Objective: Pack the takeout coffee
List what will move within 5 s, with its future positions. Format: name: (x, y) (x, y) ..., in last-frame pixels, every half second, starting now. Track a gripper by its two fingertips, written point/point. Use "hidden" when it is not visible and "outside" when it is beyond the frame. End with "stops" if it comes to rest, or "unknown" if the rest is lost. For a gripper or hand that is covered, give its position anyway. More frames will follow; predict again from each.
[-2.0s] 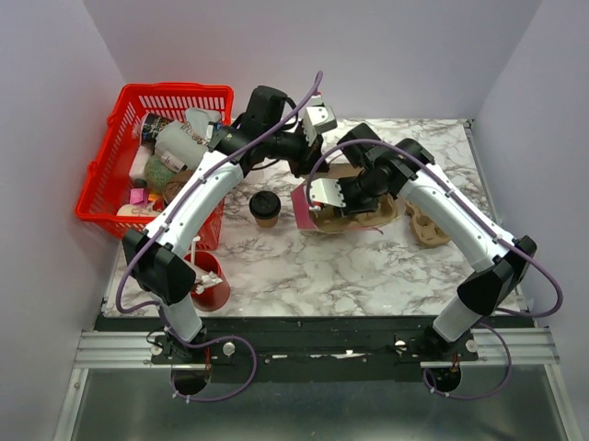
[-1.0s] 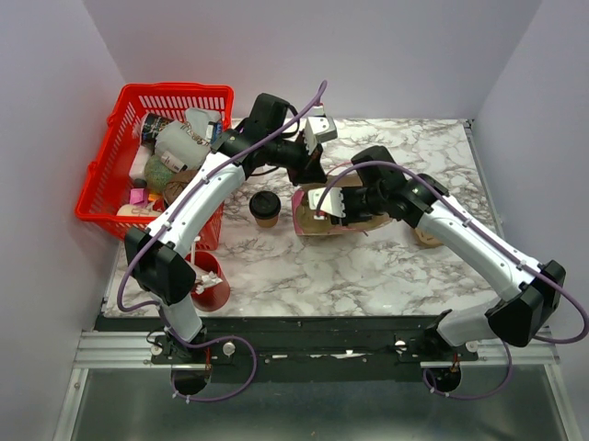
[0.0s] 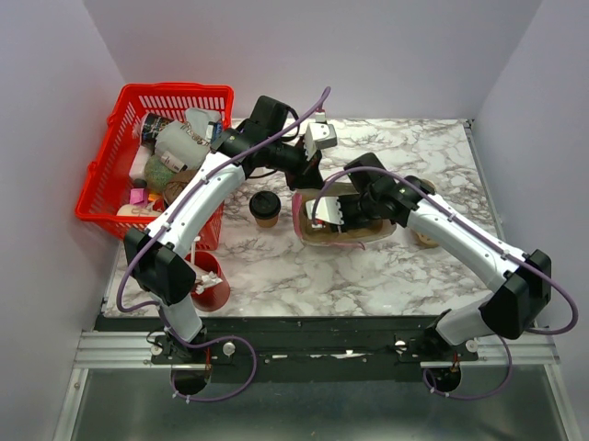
paper bag with pink handles: (343, 214) (343, 215) (343, 215) (340, 212) (338, 214) (335, 214) (335, 209) (337, 211) (342, 222) (349, 221) (356, 215)
brown pulp cup carrier: (344, 220) (344, 220) (343, 220) (341, 221) (339, 222) (336, 223) (335, 223) (336, 225) (338, 231) (342, 222) (348, 206)
robot's left gripper: (324, 186)/(324, 186) (324, 186)/(324, 186) (323, 186)/(323, 186) (323, 182)/(323, 182) (321, 184)/(321, 184) (320, 186)/(320, 186) (320, 185)/(320, 185) (321, 183)/(321, 183) (321, 190)/(321, 190) (327, 186)/(327, 186) (335, 214)/(335, 214)
robot's right gripper: (343, 223)/(341, 212) (339, 223)/(337, 213) (338, 223)/(336, 213) (333, 219)/(331, 210) (330, 221)/(328, 212) (330, 219)/(329, 209) (332, 220)/(331, 206) (336, 224)/(333, 202) (336, 216)/(338, 186) (341, 201)/(352, 166) (372, 143)/(408, 118)

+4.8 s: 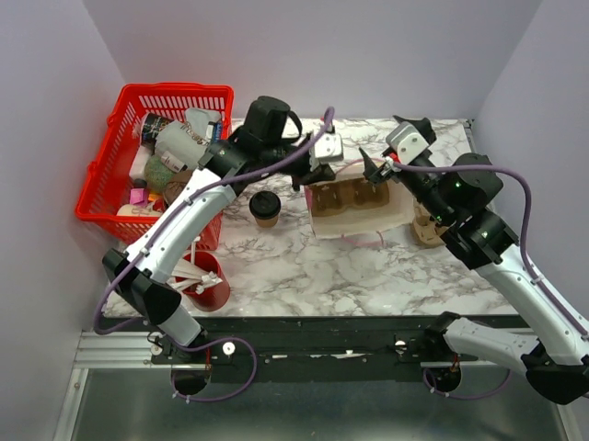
paper bag with pink handles: (358, 206) (352, 233) (349, 221) (345, 210) stops
brown pulp cup carrier: (350, 196) (344, 227) (342, 236) hidden hidden hidden hidden hidden hidden hidden hidden
robot's left gripper: (335, 178)/(335, 178) (334, 216)/(334, 216) (334, 184)/(334, 184) (315, 149)/(328, 174) (276, 155)/(275, 188) (270, 182)/(255, 206) (273, 190)/(253, 209) (274, 196)/(255, 212) (276, 194)/(257, 210) stops
robot's right gripper: (362, 145)/(395, 116) (378, 137)/(415, 115) (384, 115)/(423, 93) (377, 126)/(413, 103) (368, 138)/(396, 113) (364, 147)/(390, 121) (365, 156)/(389, 131) stops

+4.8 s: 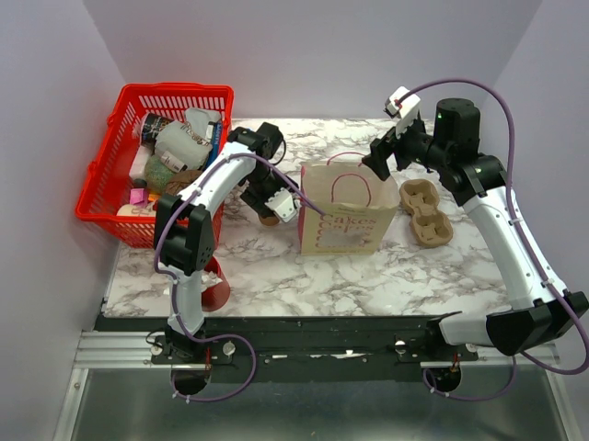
paper bag with pink handles: (347, 209) (349, 207) (351, 206) (352, 206) (352, 205) (351, 206) (350, 207) (350, 207) (348, 199) (345, 193) (342, 208)
brown pulp cup carrier: hidden hidden hidden hidden hidden hidden hidden hidden hidden (343, 205) (337, 221)
coffee cup with black lid: (268, 208) (269, 207) (270, 207) (271, 207) (271, 207) (271, 216) (270, 236) (268, 242) (270, 208) (282, 166) (313, 157)
robot's left gripper: (279, 194)/(260, 210) (280, 194)/(263, 210) (281, 194)/(264, 212) (281, 196)/(265, 215) (280, 196)/(265, 215) (279, 204)/(268, 223) (273, 219)/(266, 241) (271, 220)/(267, 242) (256, 201)/(259, 223) (260, 139)/(272, 162) (294, 136)/(303, 164)
robot's right gripper: (364, 158)/(388, 134) (365, 158)/(388, 134) (364, 158)/(388, 134) (363, 159)/(387, 135) (362, 159)/(386, 135) (368, 132)/(392, 108) (367, 166)/(380, 139) (364, 177)/(374, 153) (365, 167)/(365, 166) (366, 167)/(366, 167) (358, 174)/(358, 174)

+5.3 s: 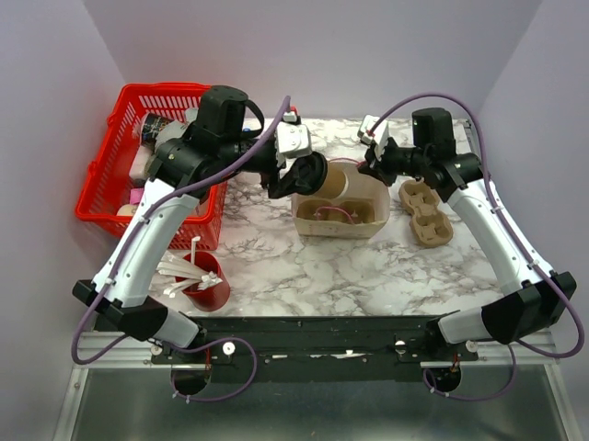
paper bag with pink handles: (341, 200) (333, 191) (335, 196) (333, 199) (329, 203) (329, 205) stops
brown pulp cup carrier: (336, 215) (335, 203) (335, 207) (333, 209) (329, 212) (329, 213) (329, 213) hidden hidden hidden hidden
coffee cup with black lid: (324, 179) (337, 195) hidden hidden hidden hidden hidden hidden hidden hidden hidden
robot's left gripper: (308, 155)/(312, 186) (333, 173)/(332, 201) (324, 188)/(322, 215) (328, 181)/(324, 208) (326, 185)/(320, 211) (325, 190)/(316, 214) (320, 189)/(311, 213) (319, 186)/(310, 210) (317, 184)/(307, 207) stops
robot's right gripper: (359, 169)/(359, 169) (356, 159)/(356, 159) (358, 170)/(358, 170) (355, 172)/(355, 172) (349, 179)/(349, 179) (349, 177)/(349, 177) (346, 177)/(346, 177) (343, 182)/(343, 182) (344, 185)/(344, 185) (342, 188)/(342, 188) (342, 190)/(342, 190)

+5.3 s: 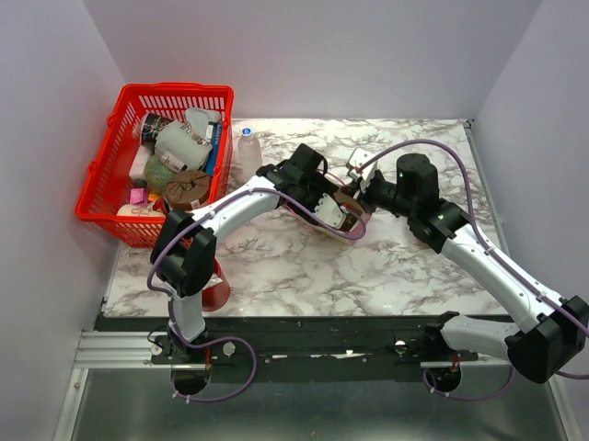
paper bag with pink handles: (328, 208) (326, 206) (322, 205) (319, 205) (318, 204) (319, 204) (322, 202) (324, 197) (323, 193) stops
robot's left gripper: (318, 185)/(307, 206) (318, 182)/(308, 204) (316, 184)/(304, 212) (317, 185)/(309, 216) (318, 189)/(309, 220) (322, 191)/(313, 222) (324, 183)/(318, 216) (320, 143)/(328, 177) (290, 118)/(308, 149) (246, 116)/(272, 144) (211, 119)/(244, 130)
robot's right gripper: (342, 189)/(342, 189) (343, 185)/(343, 185) (343, 183)/(343, 183) (342, 185)/(342, 185) (342, 187)/(342, 187) (342, 187)/(342, 187) (342, 181)/(342, 181) (342, 169)/(342, 169) (337, 163)/(346, 151) (333, 147)/(347, 127) (298, 205)/(298, 179)

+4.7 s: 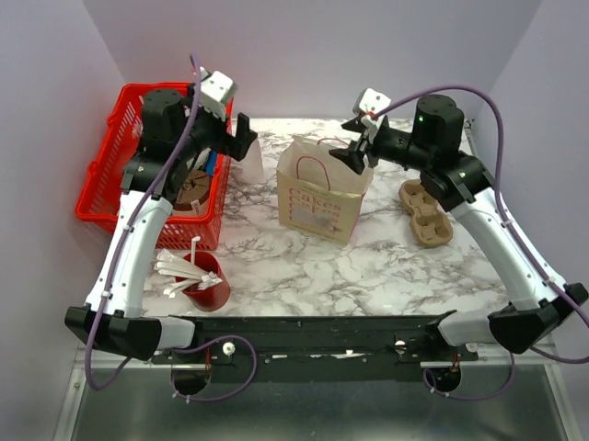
white wrapped straw: (193, 259) (193, 259) (193, 259) (193, 259) (188, 259) (206, 248) (217, 208) (306, 105) (350, 161) hidden hidden
robot's left gripper: (226, 114)/(256, 133) (195, 126)/(229, 136) (175, 150)/(213, 158) (175, 160)/(211, 166) (177, 167)/(211, 171) (176, 166)/(211, 172) (178, 154)/(213, 164) (177, 108)/(212, 119) (192, 86)/(221, 93) (234, 78)/(263, 91) (227, 80)/(257, 91)
robot's right gripper: (329, 152)/(340, 127) (271, 237)/(269, 221) (206, 246)/(208, 236) (195, 251)/(199, 243) (186, 246)/(186, 246) (218, 234)/(218, 234) (222, 191)/(222, 191) (309, 96)/(309, 96) (348, 140)/(348, 139) (354, 135)/(385, 115) (395, 91)/(436, 84)

